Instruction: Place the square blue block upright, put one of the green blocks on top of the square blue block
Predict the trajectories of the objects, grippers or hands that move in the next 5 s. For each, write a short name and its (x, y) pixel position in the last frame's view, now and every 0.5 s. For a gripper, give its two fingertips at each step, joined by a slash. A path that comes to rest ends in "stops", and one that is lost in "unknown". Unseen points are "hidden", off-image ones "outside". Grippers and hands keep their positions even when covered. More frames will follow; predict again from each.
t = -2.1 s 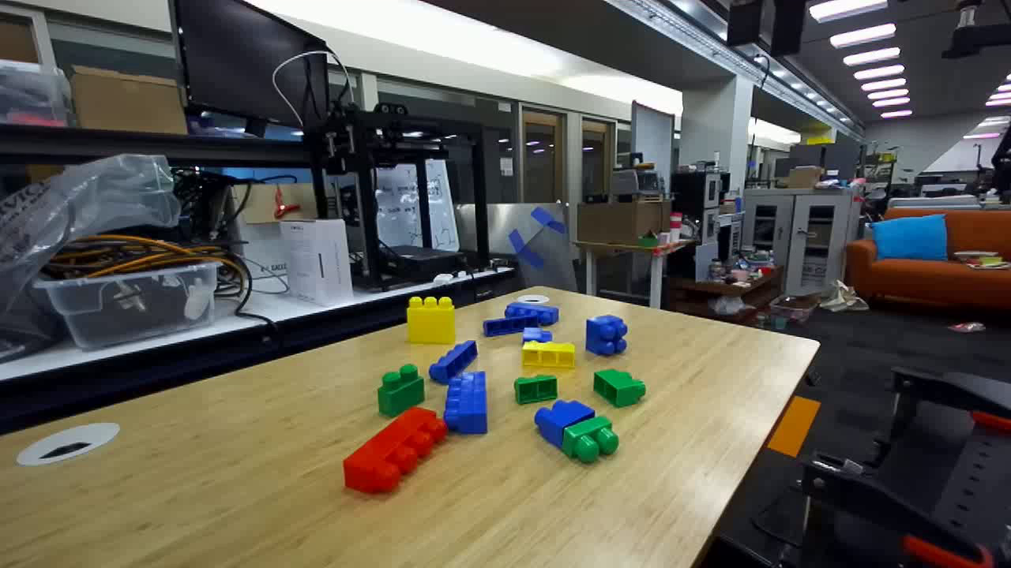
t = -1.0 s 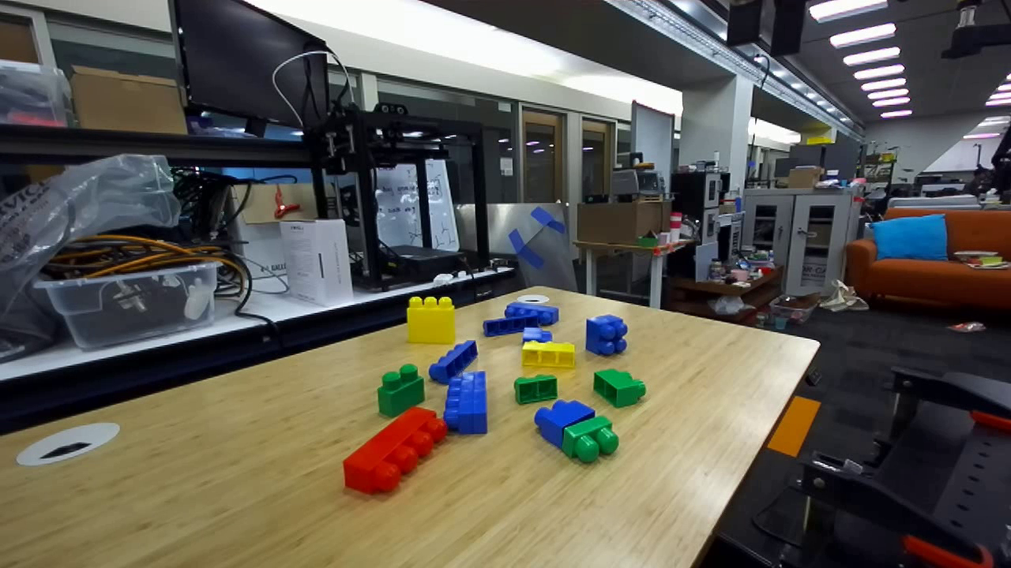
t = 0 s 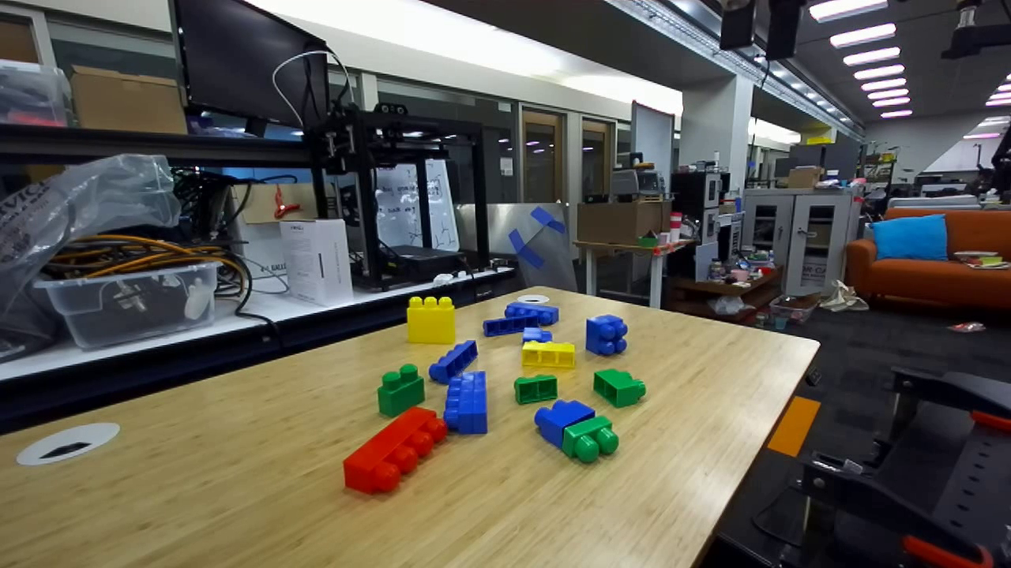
gripper: (772, 55)/(733, 44) (729, 59)/(683, 47) (675, 104)/(627, 95) (658, 143)/(613, 139) (656, 142)/(612, 138) (639, 145)/(596, 134) (637, 187)/(597, 181) (641, 230)/(603, 233) (644, 252)/(608, 260) stops

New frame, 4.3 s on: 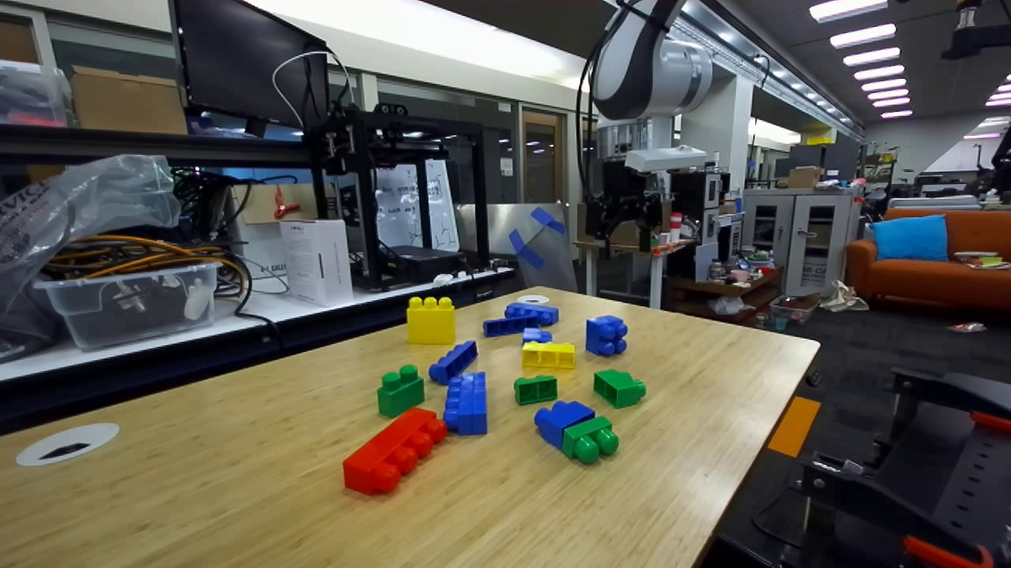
gripper: (643, 251)/(607, 259) (643, 251)/(607, 259) (642, 251)/(606, 259) (641, 280)/(607, 290) (639, 289)/(605, 299) (635, 301)/(602, 308) (628, 314)/(596, 322) (622, 313)/(590, 321) (622, 316)/(591, 326) (620, 320)/(589, 330) (618, 324)/(596, 331)

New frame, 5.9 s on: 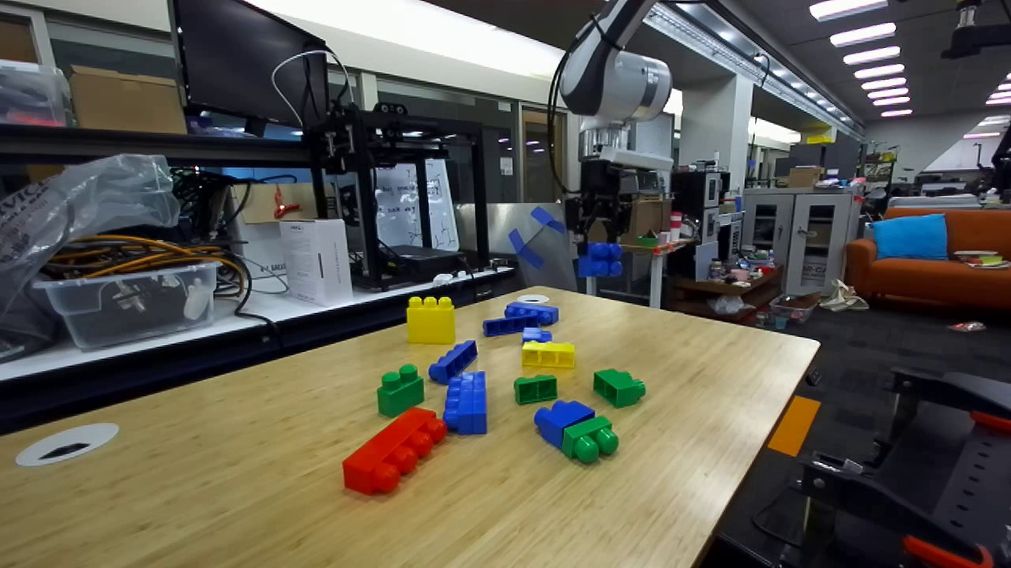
square blue block: (600, 259) (598, 235) (590, 246) (581, 265) (587, 293) (595, 319) (591, 339) (591, 346) (591, 350) (594, 351) (600, 352)
gripper: (611, 256)/(585, 255) (613, 230)/(581, 226) (602, 255)/(568, 249) (597, 269)/(564, 263) (608, 298)/(576, 293) (618, 322)/(585, 317) (614, 342)/(580, 338) (612, 354)/(577, 349) (613, 355)/(579, 347) (616, 355)/(581, 347) (629, 353)/(581, 343)

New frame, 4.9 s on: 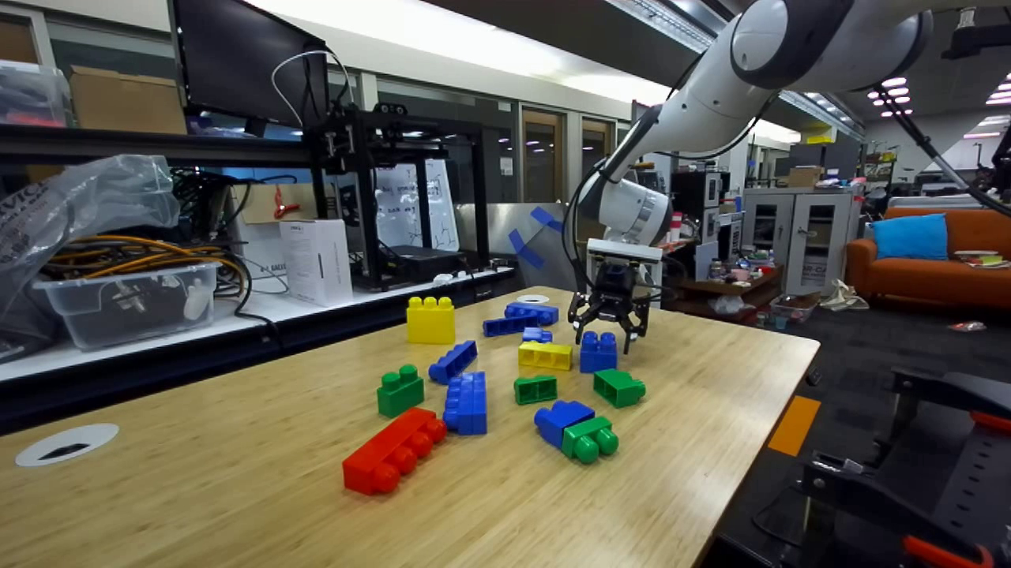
gripper: (626, 354)/(582, 345) (629, 345)/(583, 337) (614, 274)/(571, 267) (613, 231)/(572, 228) (653, 220)/(625, 220) (663, 221)/(658, 220) (661, 222)/(659, 220) (603, 278)/(607, 278) (584, 310)/(607, 315) (599, 320)/(633, 327) (605, 320)/(639, 331)

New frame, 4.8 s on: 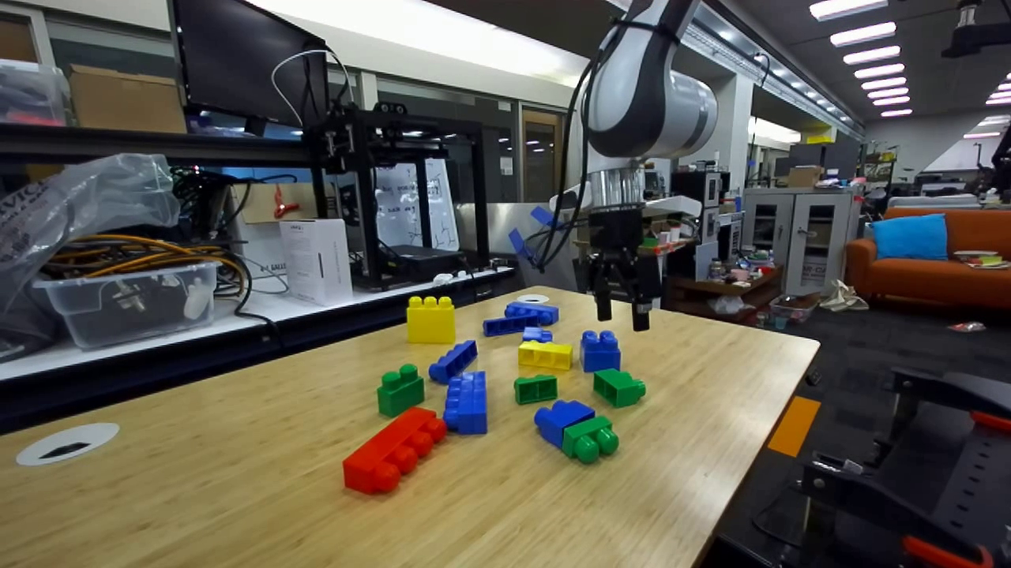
gripper: (605, 319)/(640, 329) (605, 335)/(639, 349) (603, 347)/(635, 361) (603, 347)/(635, 362) (603, 347)/(635, 362) (603, 347)/(635, 362) (603, 348)/(636, 362) (605, 352)/(641, 366) (603, 354)/(640, 370) (603, 367)/(638, 388) (614, 371)/(649, 395)

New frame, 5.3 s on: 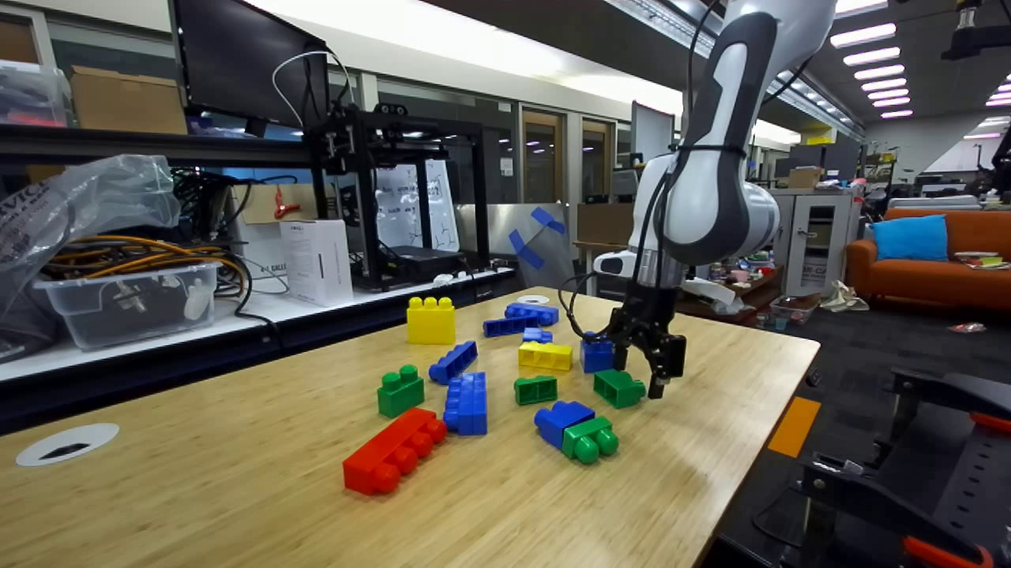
small green block: (619, 388) (616, 386) (612, 385) (610, 383) (615, 366) (607, 313) (608, 307) (603, 300) (592, 285) (588, 289) (589, 301)
gripper: (617, 369)/(652, 395) (614, 368)/(650, 395) (597, 362)/(633, 389) (597, 367)/(623, 387) (605, 357)/(632, 375) (592, 297)/(620, 312) (599, 296)/(628, 310) (575, 293)/(598, 306) (579, 280)/(596, 290) (575, 282)/(589, 289) (582, 296)/(592, 304)

